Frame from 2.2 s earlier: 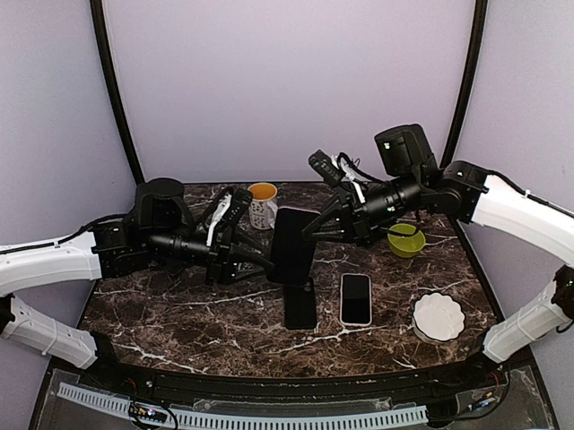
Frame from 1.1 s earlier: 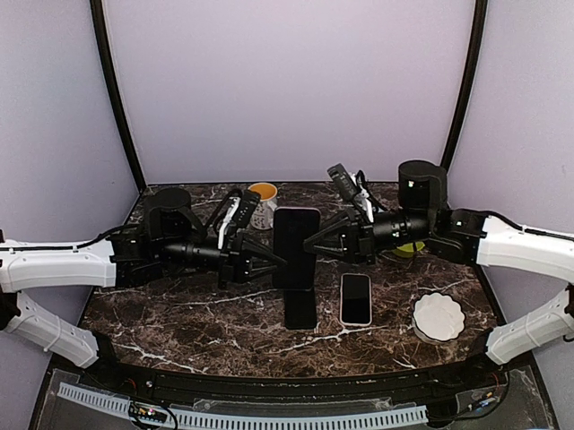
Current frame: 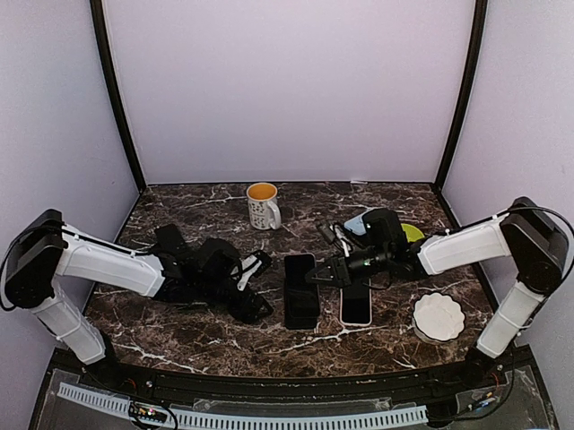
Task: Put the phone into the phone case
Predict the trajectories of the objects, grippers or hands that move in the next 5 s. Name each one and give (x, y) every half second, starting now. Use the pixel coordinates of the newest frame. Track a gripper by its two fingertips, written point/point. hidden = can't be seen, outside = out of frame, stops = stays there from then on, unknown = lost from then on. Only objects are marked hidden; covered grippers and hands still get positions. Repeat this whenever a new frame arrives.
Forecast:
black phone with silver rim: (301, 285) (299, 294) (299, 297) stops
robot's left gripper: (255, 297)/(272, 312) (262, 306)/(275, 318) (267, 305)/(280, 317) (270, 301)/(283, 312) (271, 302)/(281, 312) (275, 304)/(283, 311) (277, 306)/(283, 312) stops
robot's right gripper: (307, 278)/(308, 277) (305, 286)/(305, 286) (304, 287)/(306, 286) (309, 290)/(316, 289) (313, 281)/(323, 279) (309, 303)/(317, 301) (310, 301)/(313, 301) (309, 304)/(314, 303) (309, 312)/(317, 310) (312, 313)/(314, 313) (314, 313)/(318, 311)

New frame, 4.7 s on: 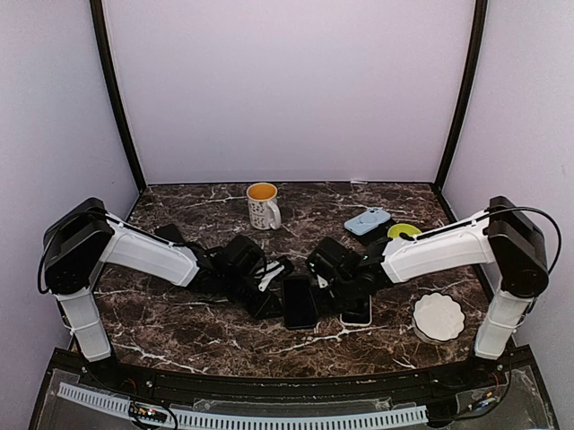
black phone with silver rim: (300, 301) (300, 301) (300, 301) (300, 301) (300, 301) (300, 301) (297, 294) (285, 270) (275, 256) (273, 253) (274, 258)
black phone case: (300, 303) (300, 303) (300, 303) (300, 303) (300, 303) (300, 303) (297, 296) (285, 270) (275, 256) (273, 253) (274, 258)
robot's left gripper: (278, 311)/(283, 315) (275, 308)/(281, 313) (236, 253)/(264, 267) (224, 235)/(255, 244) (227, 233)/(257, 241) (225, 222)/(255, 230) (233, 232)/(260, 239) (252, 230)/(266, 229) (259, 225)/(262, 223) (263, 225)/(263, 225) (268, 242)/(268, 243)
robot's right gripper: (313, 313)/(315, 313) (316, 308)/(326, 304) (285, 282)/(324, 276) (276, 307)/(314, 301) (278, 311)/(315, 303) (285, 312)/(313, 307) (285, 308)/(313, 302) (270, 261)/(302, 252) (262, 257)/(294, 244) (261, 256)/(293, 242) (279, 264)/(314, 236)

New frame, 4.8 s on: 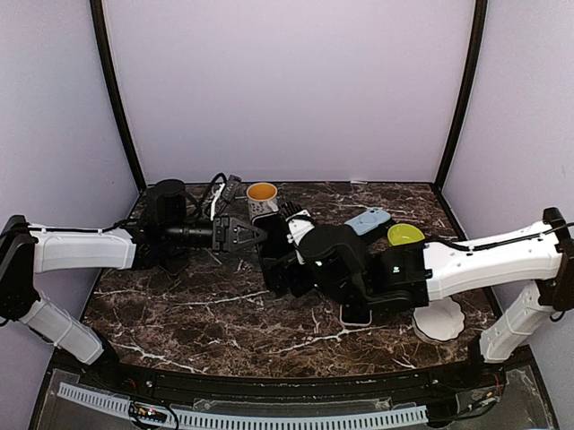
black phone with silver rim: (274, 251) (276, 273) (276, 271) (278, 276) (280, 275) (280, 278) (282, 280) (291, 282) (303, 290) (312, 296) (314, 298)
black phone case: (274, 251) (276, 273) (276, 271) (278, 276) (280, 275) (280, 278) (282, 280) (291, 283) (303, 290) (312, 296) (314, 299)
robot's left gripper: (265, 235)/(266, 236) (266, 255)/(263, 258) (264, 257)/(262, 261) (266, 263)/(263, 267) (268, 259)/(266, 262) (266, 257)/(264, 260) (266, 253)/(265, 255) (263, 218)/(268, 231) (240, 222)/(258, 226) stops
robot's right gripper: (264, 262)/(305, 239) (290, 262)/(306, 236) (287, 259)/(288, 257) (281, 246)/(286, 239) (281, 245)/(287, 237) (279, 262)/(280, 260) (280, 269)/(282, 266) (304, 260)/(306, 258) (309, 281)/(311, 281) (315, 286)/(323, 288) (317, 287)/(329, 289)

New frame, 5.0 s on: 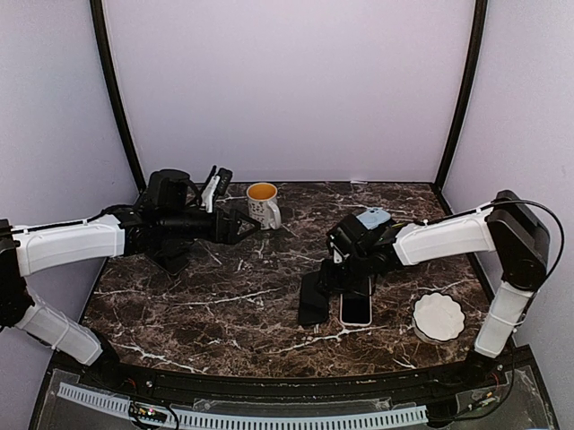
light blue phone case: (368, 220) (368, 220) (368, 220) (368, 220) (368, 220) (365, 223) (351, 235) (341, 245) (340, 245) (339, 245) (333, 239)
black case with camera cutout: (373, 230) hidden (373, 230) (373, 230) (373, 230) (372, 232) (363, 242) (354, 251) stops
robot's left gripper: (241, 223)/(260, 226) (240, 225)/(259, 228) (234, 224)/(256, 227) (226, 221)/(250, 228) (226, 225)/(250, 233) stops
robot's right gripper: (316, 287)/(327, 288) (314, 278)/(331, 276) (358, 210)/(380, 213) (366, 195)/(386, 199) (374, 205)/(401, 212) (370, 211)/(391, 215) (352, 223)/(369, 221) (341, 226)/(364, 223) (352, 240)/(364, 244) (346, 238)/(355, 242) (346, 232)/(347, 232)

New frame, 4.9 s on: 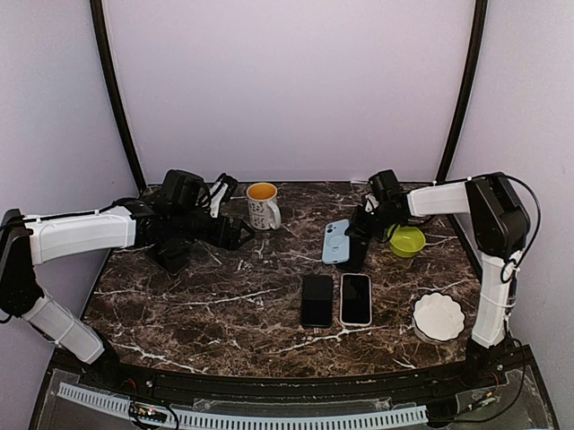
light blue phone case: (336, 241) (313, 228) (290, 215) (269, 205) (267, 203) (251, 166) (245, 153) (253, 185) (269, 244) (276, 288) (279, 295)
robot's left gripper: (230, 226)/(253, 234) (228, 220)/(250, 229) (238, 229)/(255, 263) (253, 223)/(268, 255) (265, 216)/(269, 222) (246, 185)/(249, 187) (217, 153)/(219, 153) (225, 160)/(230, 160) (190, 203)/(223, 204) (187, 231)/(221, 236) (188, 233)/(222, 239)
robot's right gripper: (346, 233)/(348, 234) (326, 212)/(328, 213) (295, 201)/(296, 201) (279, 193)/(280, 193) (279, 193)/(279, 193) (277, 177)/(299, 189) (271, 150)/(287, 160) (257, 144)/(258, 145) (279, 194)/(281, 194) (279, 281)/(280, 281) (283, 288)/(296, 287)

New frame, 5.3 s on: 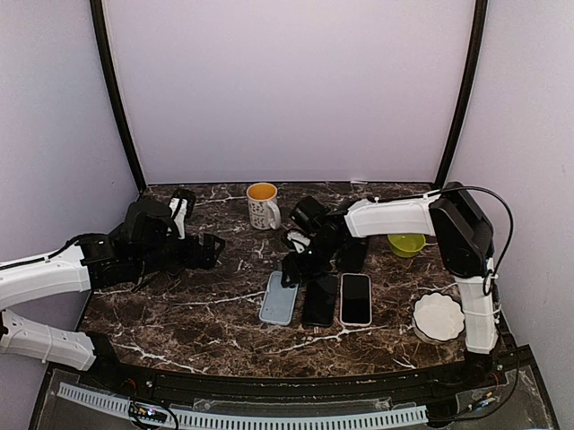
black phone: hidden hidden hidden hidden (171, 240) (171, 240) (171, 240) (171, 240) (178, 250) (192, 266) (220, 261)
robot's left gripper: (189, 236)/(223, 242) (188, 240)/(222, 246) (184, 243)/(217, 248) (182, 245)/(215, 249) (152, 218)/(182, 209) (153, 233)/(182, 222) (152, 243)/(180, 234) (158, 243)/(180, 235) (160, 249)/(181, 240) (179, 266)/(204, 263) (211, 252)/(236, 261)
robot's right gripper: (285, 284)/(303, 280) (282, 266)/(297, 260) (266, 280)/(275, 274) (262, 283)/(273, 275) (276, 228)/(300, 217) (300, 250)/(329, 235) (305, 255)/(334, 239) (306, 254)/(334, 239) (306, 252)/(335, 237) (299, 252)/(328, 237) (266, 236)/(290, 229)

